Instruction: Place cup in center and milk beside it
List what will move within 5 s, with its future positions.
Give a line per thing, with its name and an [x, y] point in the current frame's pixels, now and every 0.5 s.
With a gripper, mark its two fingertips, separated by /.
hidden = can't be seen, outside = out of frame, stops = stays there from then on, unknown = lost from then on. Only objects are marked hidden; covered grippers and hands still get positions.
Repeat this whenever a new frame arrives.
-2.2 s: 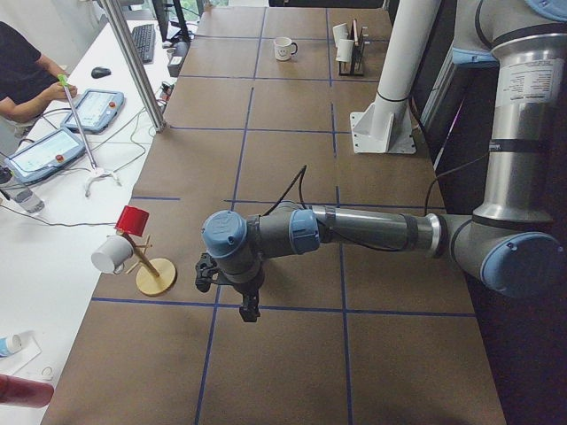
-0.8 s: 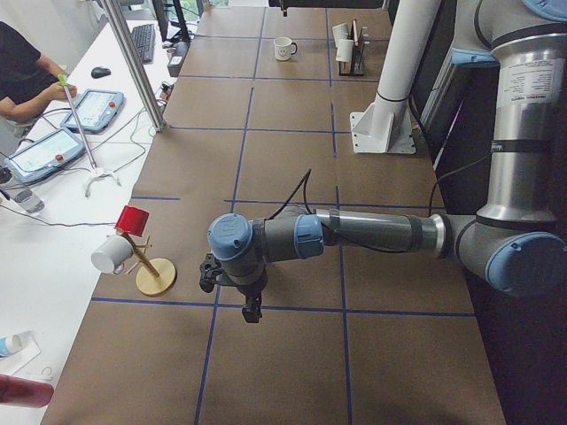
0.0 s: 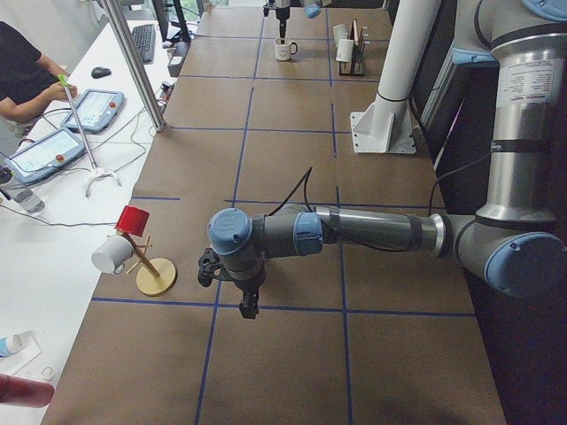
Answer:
white mug with dark handle: [284, 49] [276, 62] [268, 75] [259, 94] [257, 109] [259, 116] [259, 116] [259, 116] [259, 116] [259, 116] hidden
blue and white milk carton: hidden hidden hidden hidden hidden hidden hidden [245, 244] [245, 244] [245, 244] [243, 217]
left gripper: [248, 318]/[251, 313] [247, 317]/[249, 312] [245, 316]/[248, 311] [244, 315]/[246, 309] [242, 311]/[245, 305] [240, 300]/[242, 295] [230, 271]/[233, 266] [221, 243]/[223, 237] [228, 240]/[230, 234] [236, 237]/[238, 231] [236, 209]/[238, 203]
right gripper: [283, 43]/[283, 40] [275, 56]/[275, 53] [267, 69]/[267, 65] [259, 88]/[259, 83] [258, 102]/[258, 98] [259, 105]/[259, 100] [256, 87]/[257, 83] [253, 70]/[255, 66] stops

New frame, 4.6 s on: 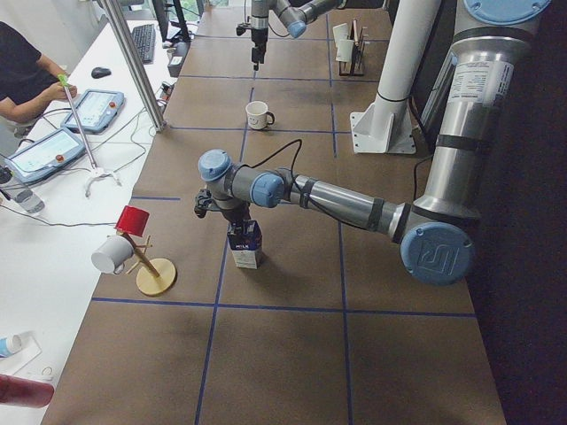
blue and white milk carton: [245, 244] [242, 208] [239, 173] [244, 155] [249, 138] [254, 120] stops
left gripper: [237, 236]/[239, 230] [236, 200]/[238, 195] [234, 165]/[237, 159] [239, 145]/[241, 140] [244, 126]/[246, 121] [250, 106]/[251, 102] [245, 108]/[246, 104] [240, 112]/[240, 107] [231, 140]/[232, 135] [217, 200]/[220, 195] [204, 260]/[208, 254]
right gripper: [255, 71]/[257, 67] [256, 71]/[257, 67] [256, 71]/[258, 67] [258, 69]/[260, 66] [261, 68]/[262, 64] [263, 66]/[264, 63] [263, 61]/[264, 57] [262, 55]/[263, 51] [262, 51]/[263, 48] outside outside

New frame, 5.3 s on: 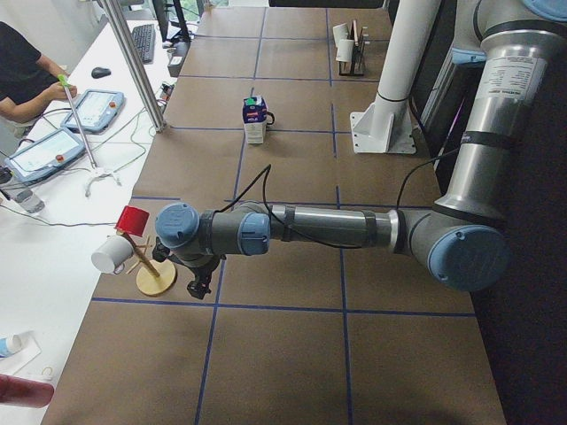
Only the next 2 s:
left gripper: [195, 298]/[200, 292] [200, 306]/[205, 300] [206, 313]/[210, 307] [205, 318]/[210, 312] [209, 324]/[213, 318]

